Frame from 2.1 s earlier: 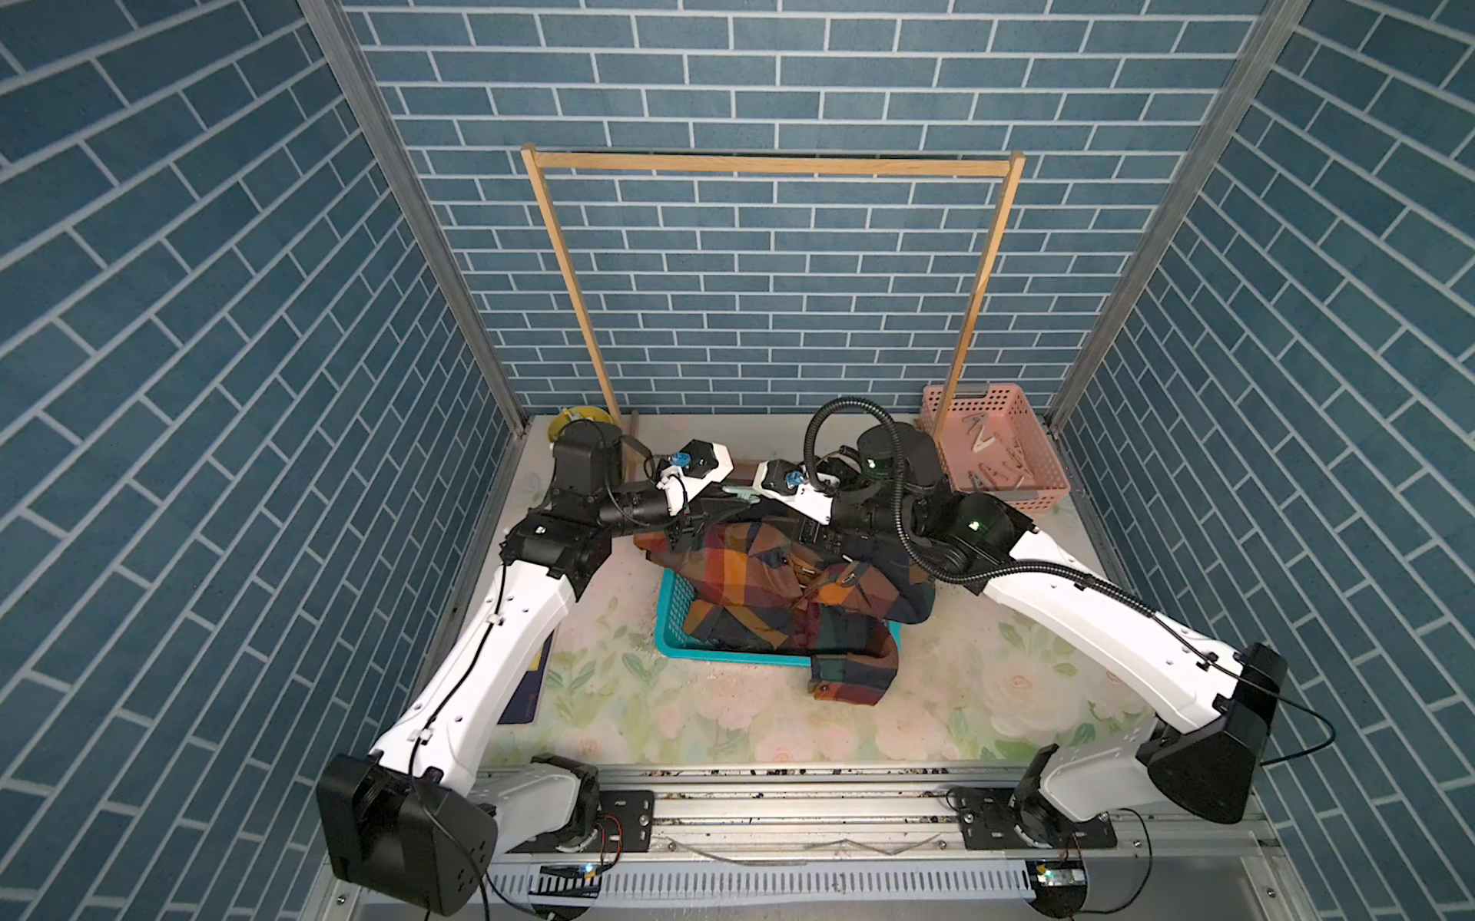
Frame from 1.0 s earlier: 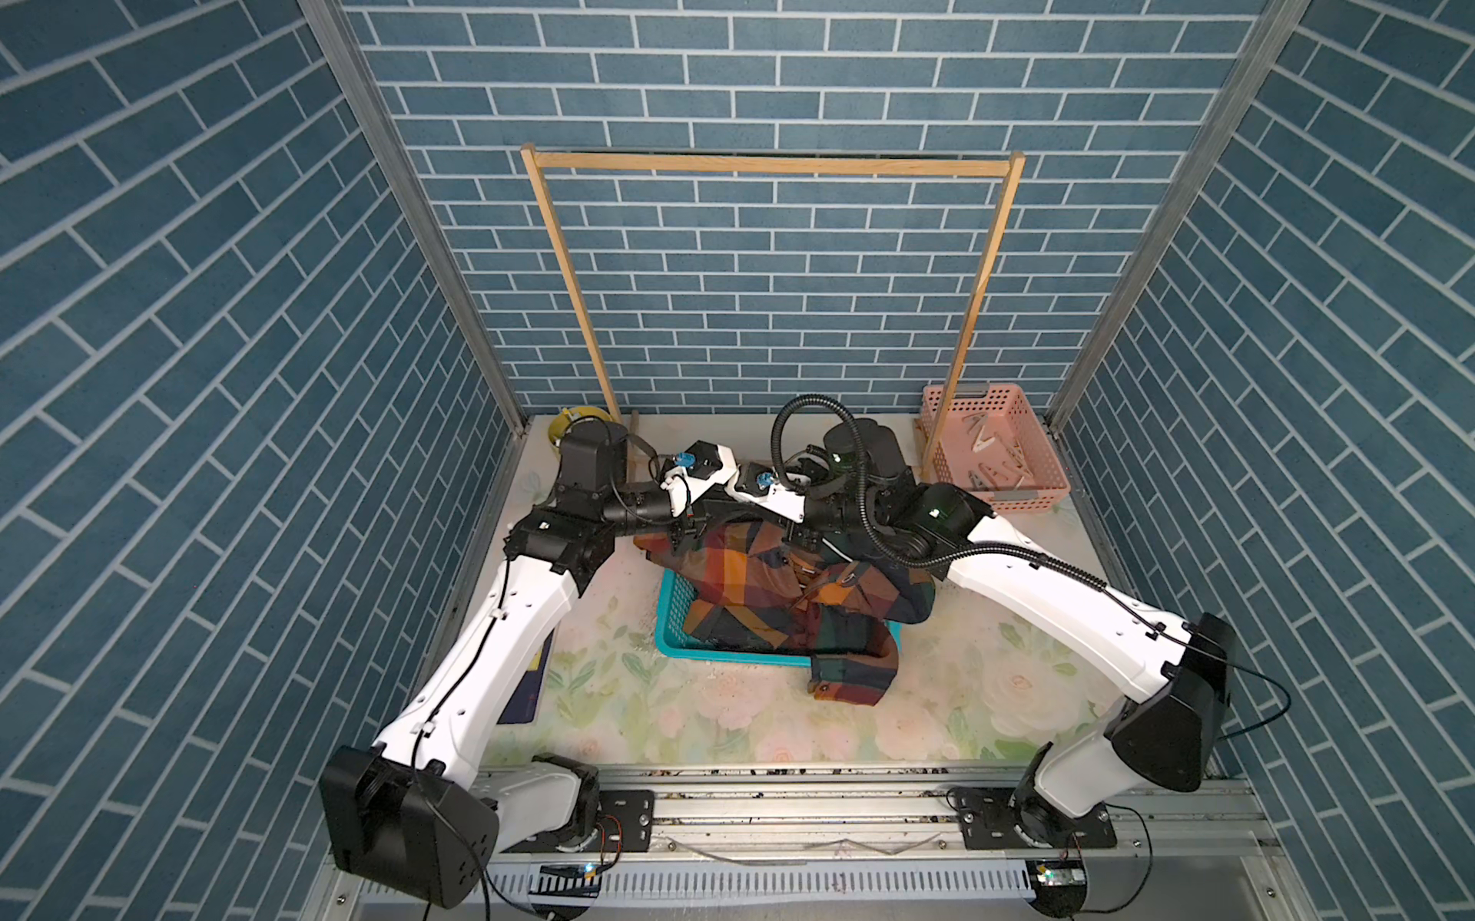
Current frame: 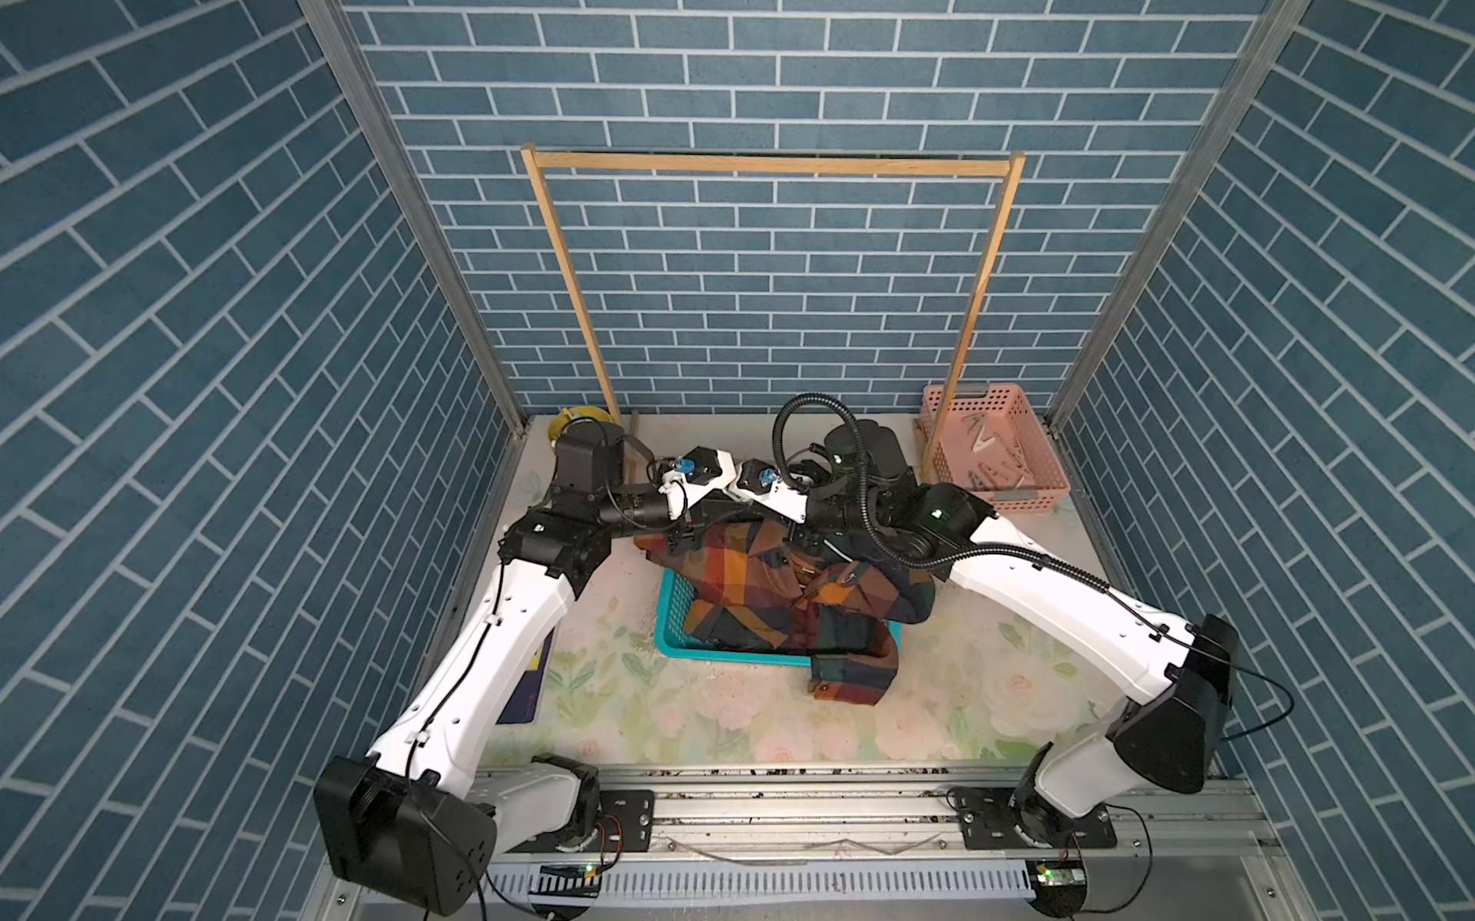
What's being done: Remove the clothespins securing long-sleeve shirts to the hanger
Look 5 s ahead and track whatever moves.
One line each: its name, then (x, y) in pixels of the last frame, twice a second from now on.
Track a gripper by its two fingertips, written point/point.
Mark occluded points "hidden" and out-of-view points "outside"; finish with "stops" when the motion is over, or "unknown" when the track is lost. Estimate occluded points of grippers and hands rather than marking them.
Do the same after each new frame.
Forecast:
mint green clothespin: (740, 495) (744, 502) (742, 500) (741, 496) (740, 492) (777, 468) (906, 417) (983, 444) (978, 472) (979, 477) hidden
robot's left gripper: (744, 496)/(746, 505) (745, 507)/(747, 516) (741, 502)/(744, 511) (738, 493)/(742, 502) (738, 492)/(742, 501) (725, 464)/(750, 528) (681, 428)/(729, 479) (636, 405)/(693, 429) (626, 462)/(682, 480) (624, 473)/(680, 490) (653, 483)/(697, 500)
robot's right gripper: (749, 509)/(750, 504) (759, 512)/(767, 486) (760, 489)/(772, 467) (744, 489)/(756, 470) (739, 479)/(741, 477) (748, 471)/(749, 469) (949, 384)/(952, 384) (1005, 452)/(1007, 453) (992, 449)/(994, 449) (978, 451)/(1009, 463) (894, 439)/(918, 431)

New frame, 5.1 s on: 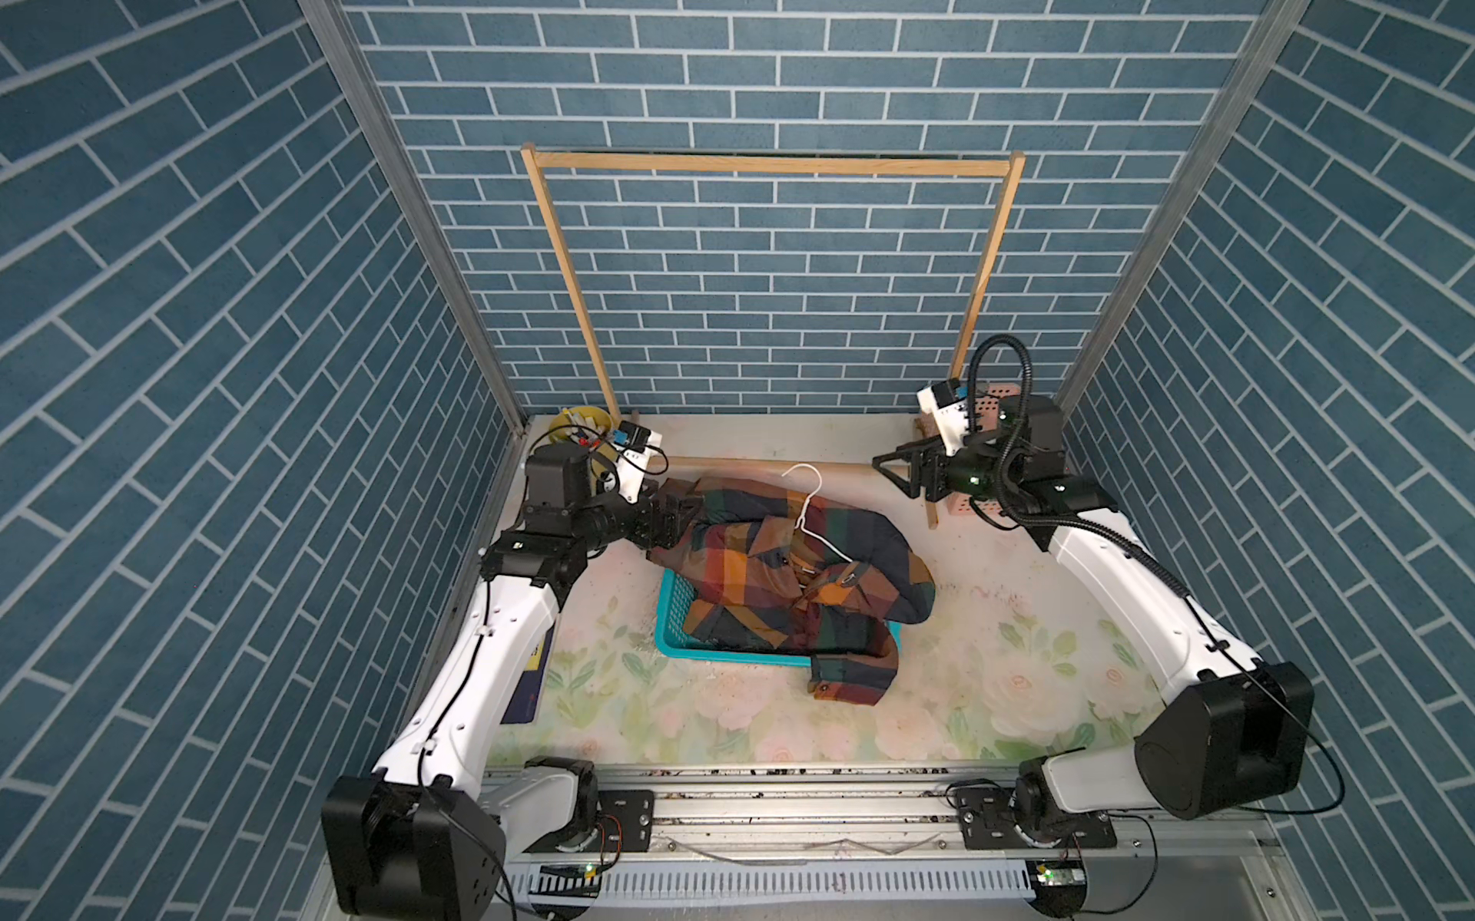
plaid long-sleeve shirt: (790, 578) (790, 578) (790, 578) (786, 582) (784, 580) (778, 578) (771, 570) (766, 565) (761, 564) stops
white wire hanger: (797, 539) (797, 539) (797, 539) (799, 541) (793, 520) (777, 510) (760, 493) (747, 481) (739, 479) (732, 479) (732, 466)
robot's left gripper: (659, 485)/(700, 502) (709, 502)/(743, 527) (750, 516)/(778, 545) (775, 542)/(782, 550) (770, 522)/(771, 524) (745, 511)/(746, 513) (727, 494)/(729, 497) (713, 481)/(715, 484) (706, 473)/(708, 475) (696, 476)/(698, 478) (686, 471)/(688, 473)
robot's right gripper: (877, 461)/(898, 451) (838, 533)/(856, 521) (863, 585)/(882, 570) (866, 592)/(887, 578) (878, 583)/(904, 568) (888, 540)/(919, 519) (871, 544)/(883, 531) (879, 534)/(879, 534) (867, 555)/(867, 555) stops

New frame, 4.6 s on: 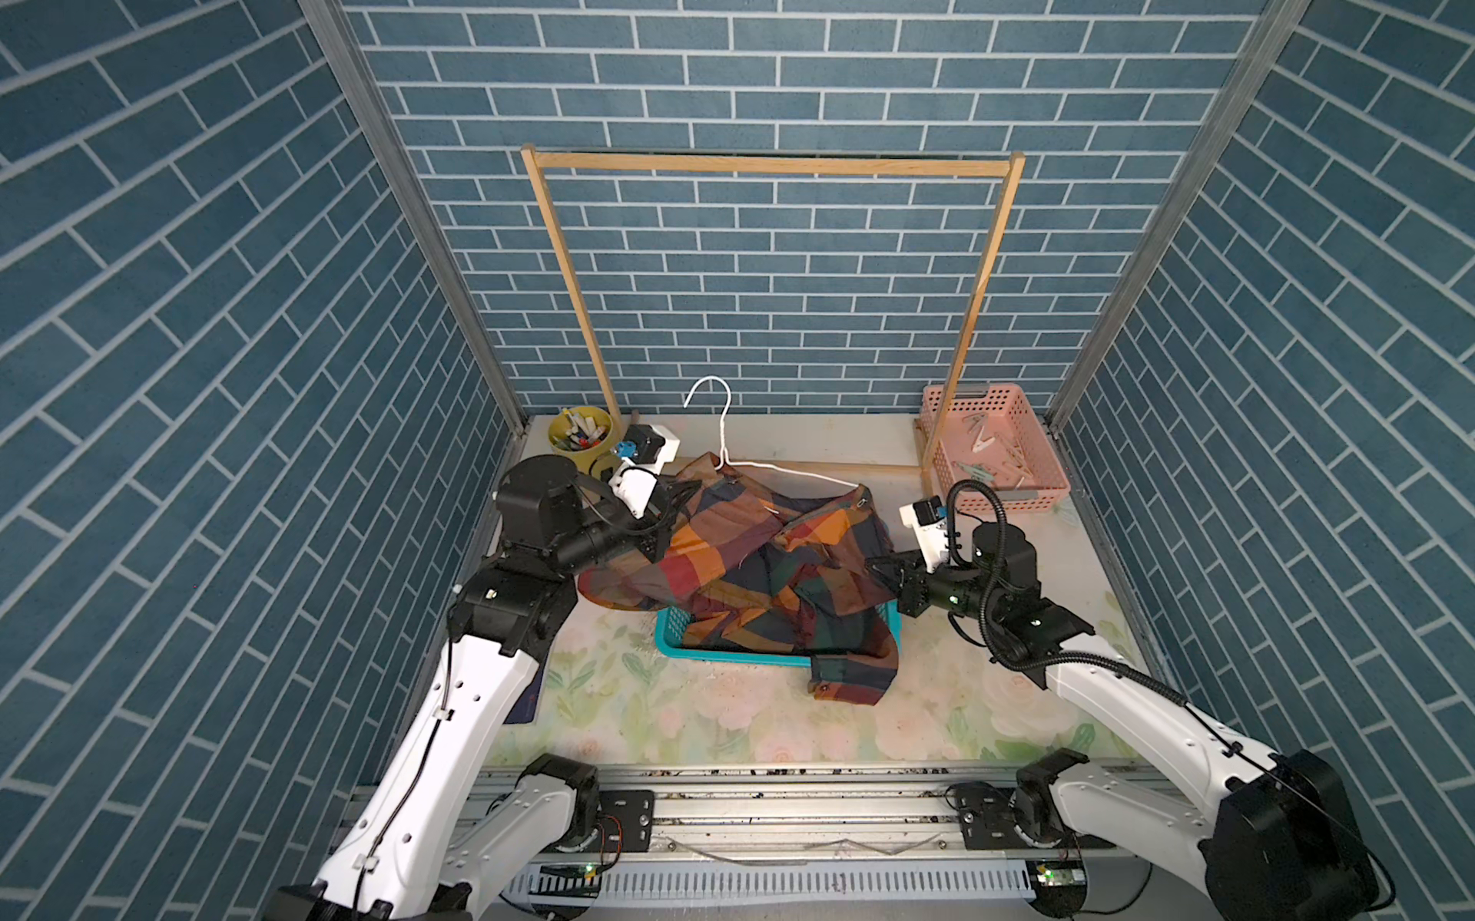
white wire hanger: (731, 479) (733, 463) (719, 435) (756, 474) (764, 479) (768, 479) (770, 481) (770, 483) (772, 485) (774, 486) (785, 482)
robot's left gripper: (693, 477)/(695, 478) (682, 464)/(684, 465) (676, 439)/(679, 441) (721, 471)/(723, 473) (728, 479)/(730, 481) (732, 478)/(733, 480) (733, 477)/(734, 479) (730, 480)/(732, 482) (733, 482)/(734, 484) (737, 486)/(738, 488) (724, 467)/(738, 490)
robot's right gripper: (869, 563)/(870, 563) (861, 569)/(861, 569) (851, 595)/(871, 588) (867, 488)/(890, 468) (875, 495)/(885, 474) (861, 490)/(870, 472) (856, 491)/(860, 483) (874, 500)/(886, 476) (864, 495)/(876, 473) (857, 491)/(863, 478) (861, 496)/(862, 495)

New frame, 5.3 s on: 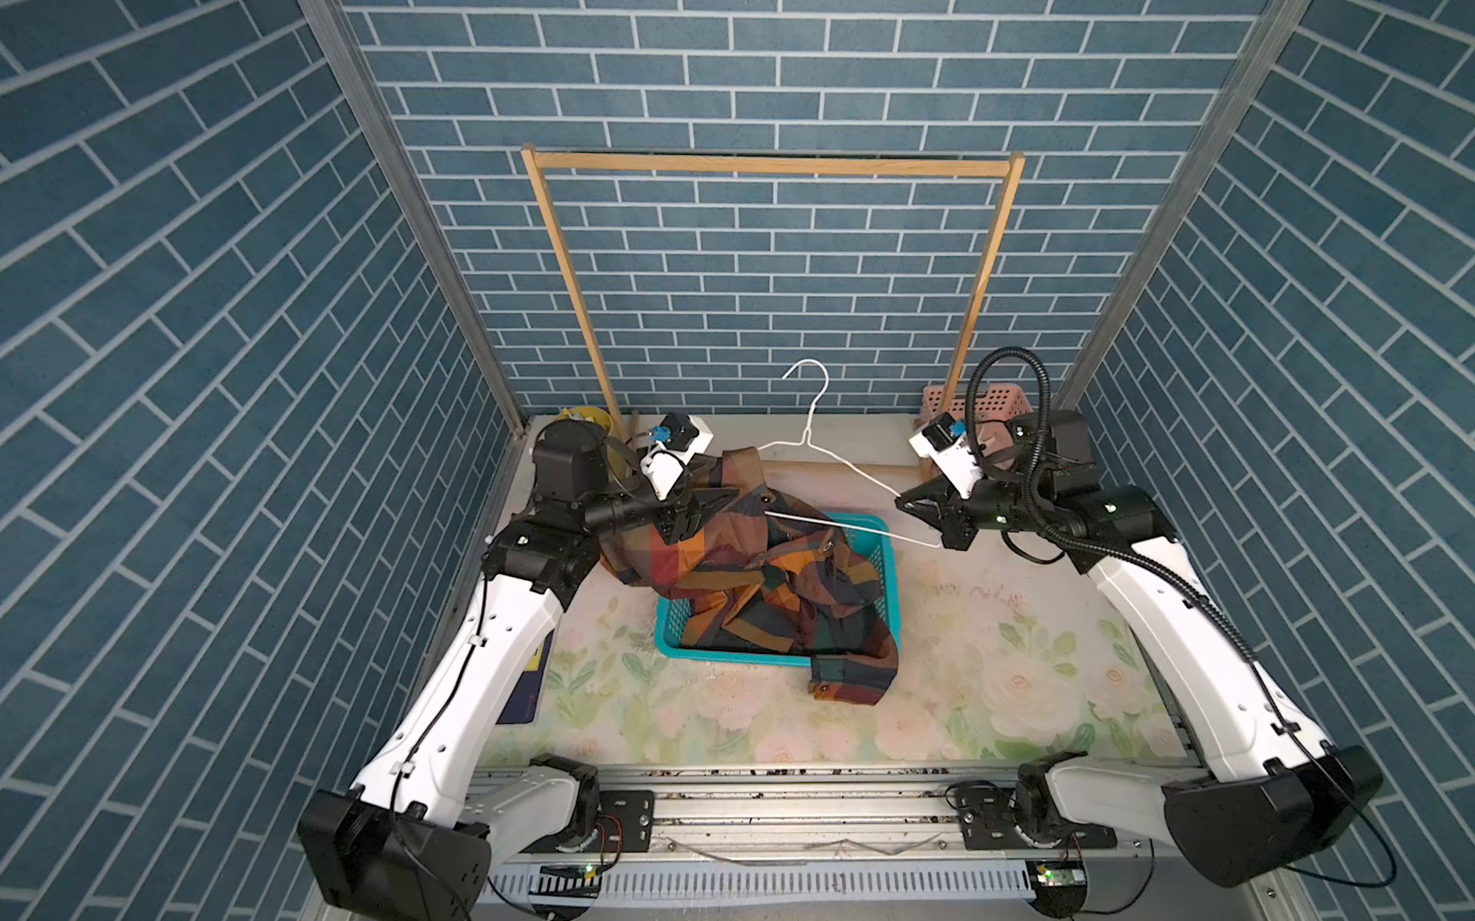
plaid long-sleeve shirt: (751, 571) (758, 574) (761, 576) (761, 576) (761, 576) (764, 576) (770, 576) (778, 577) stops
white wire hanger: (811, 477) (889, 402) (915, 302) (911, 269) (898, 272) (903, 273) stops
robot's left gripper: (716, 461)/(737, 491) (717, 462)/(740, 485) (690, 474)/(718, 491) (605, 498)/(656, 506) (588, 555)/(640, 553) (616, 538)/(662, 538) (671, 514)/(672, 514) (742, 500)/(743, 501) (780, 549)/(781, 550) (777, 568)/(778, 569) (777, 586)/(778, 586)
robot's right gripper: (898, 502)/(899, 501) (981, 471)/(983, 470) (983, 347)/(985, 346) (968, 320)/(969, 319) (966, 316)/(968, 316) (925, 361)/(972, 346) (948, 452)/(1001, 438) (917, 616)/(958, 615) (883, 668)/(917, 666) (861, 680)/(883, 673) (859, 684)/(863, 683)

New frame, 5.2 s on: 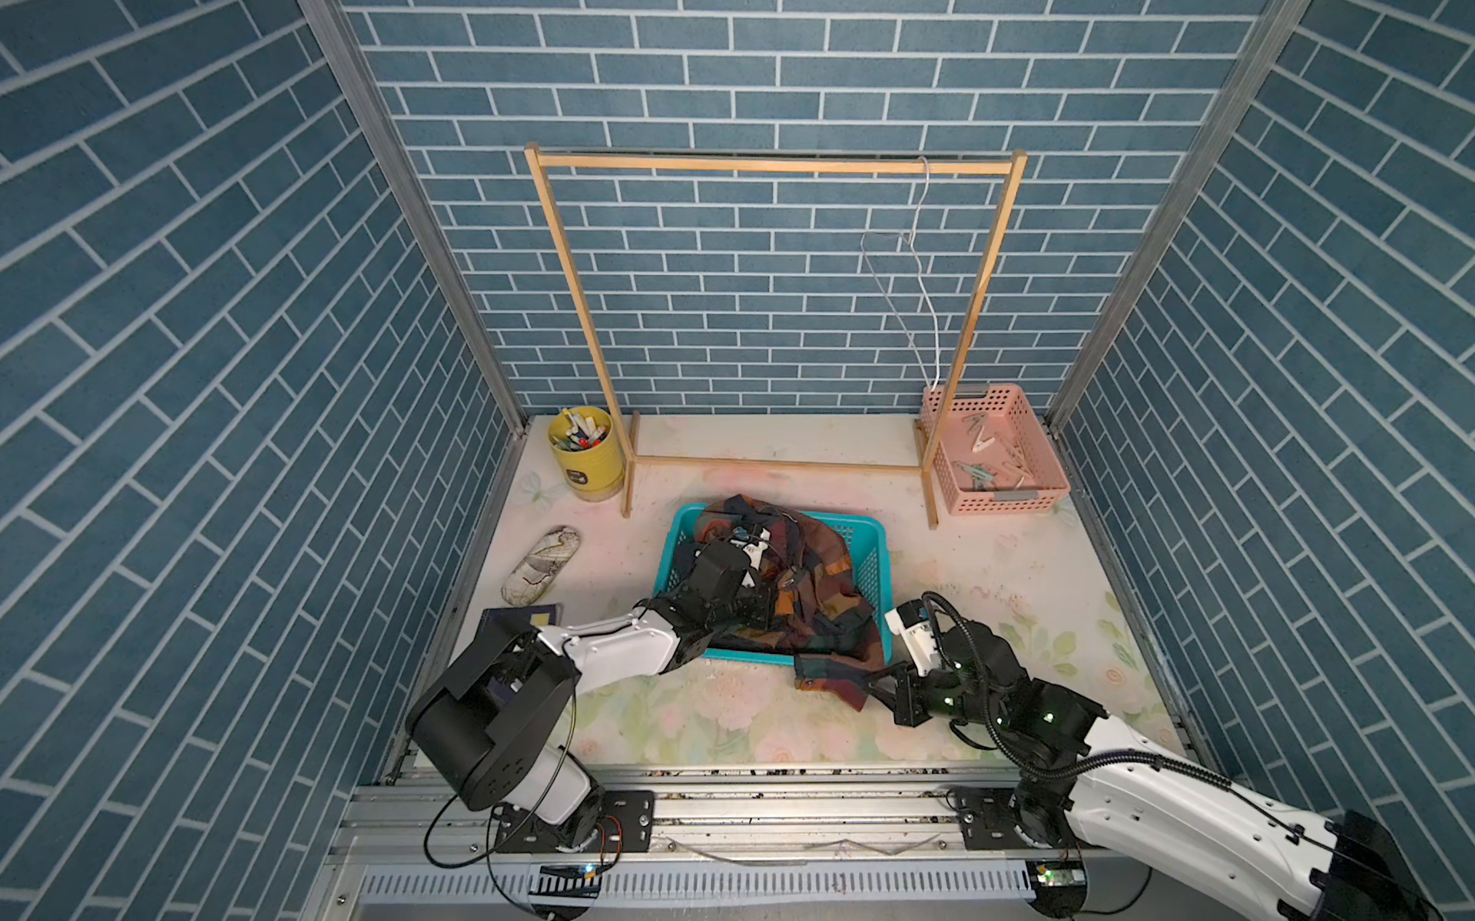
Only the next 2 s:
robot's left gripper: (775, 587)/(776, 587) (762, 584)/(787, 592) (683, 537)/(743, 561) (547, 542)/(611, 534) (554, 555)/(611, 548)
robot's right gripper: (862, 684)/(863, 683) (845, 630)/(845, 630) (817, 593)/(863, 577) (986, 518)/(1044, 531) (986, 562)/(1040, 575)

